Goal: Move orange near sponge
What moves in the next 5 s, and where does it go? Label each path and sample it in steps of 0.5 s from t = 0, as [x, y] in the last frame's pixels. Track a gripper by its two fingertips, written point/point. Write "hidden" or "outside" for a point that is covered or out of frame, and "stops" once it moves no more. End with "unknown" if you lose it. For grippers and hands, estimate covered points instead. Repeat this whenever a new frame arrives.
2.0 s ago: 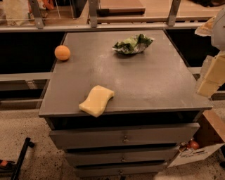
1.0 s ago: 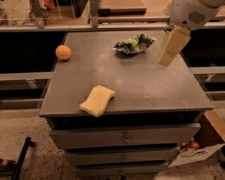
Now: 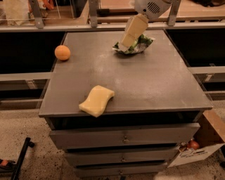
robot gripper: [122, 49]/[130, 3] [105, 49]/[113, 5] [88, 48]/[96, 8] [88, 48]/[96, 8] [83, 51]/[91, 12] [77, 56]/[85, 20] [71, 60]/[79, 27] [66, 61]/[74, 28] [60, 61]/[71, 30] [59, 63]/[69, 33] [57, 63]/[66, 37]

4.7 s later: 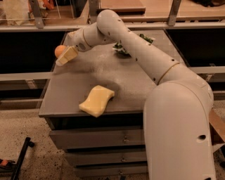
orange: [63, 53] [62, 53] [62, 53] [63, 52] [67, 49] [80, 43] [92, 44] [104, 50] [113, 57] [114, 64] [113, 69]
robot gripper: [58, 64]/[68, 34] [57, 62]/[66, 39] [56, 60]/[63, 43] [58, 57]/[63, 45] [63, 54]/[67, 42] [76, 50]/[80, 36] [89, 52]/[92, 37] [102, 57]/[102, 41] [112, 65]/[111, 47] [114, 72]/[111, 54] [113, 77]/[110, 59]

